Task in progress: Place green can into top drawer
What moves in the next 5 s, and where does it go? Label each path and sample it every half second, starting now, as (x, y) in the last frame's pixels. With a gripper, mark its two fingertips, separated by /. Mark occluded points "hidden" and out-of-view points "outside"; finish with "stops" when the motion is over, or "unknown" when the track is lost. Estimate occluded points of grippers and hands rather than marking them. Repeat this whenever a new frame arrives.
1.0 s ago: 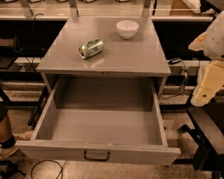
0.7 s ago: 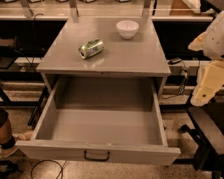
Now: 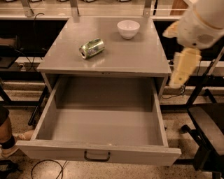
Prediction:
robot gripper with yellow fingers: (174, 86)/(164, 35) (147, 70)/(136, 24) (138, 65)/(126, 21) (132, 65)/(120, 23) (126, 63)/(115, 24) (120, 60)/(107, 24) (112, 58)/(98, 24) (106, 58)/(91, 23) (101, 58)/(85, 24) (99, 60)/(81, 28) (96, 59)/(83, 35)

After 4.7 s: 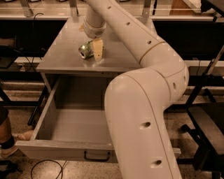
green soda can: (91, 49) (91, 49) (91, 49) (100, 47) (109, 53) (118, 65) (120, 69) (116, 86) (113, 104) (110, 116) (109, 116)
robot gripper with yellow fingers: (98, 60)/(80, 29) (94, 58)/(84, 38) (92, 56)/(86, 43) (100, 55)/(94, 42) (109, 62)/(103, 47) (117, 73)/(111, 58) (118, 77)/(112, 62) (114, 95)/(110, 79) (110, 112)/(108, 97) (108, 124)/(106, 106) (108, 124)/(107, 98)

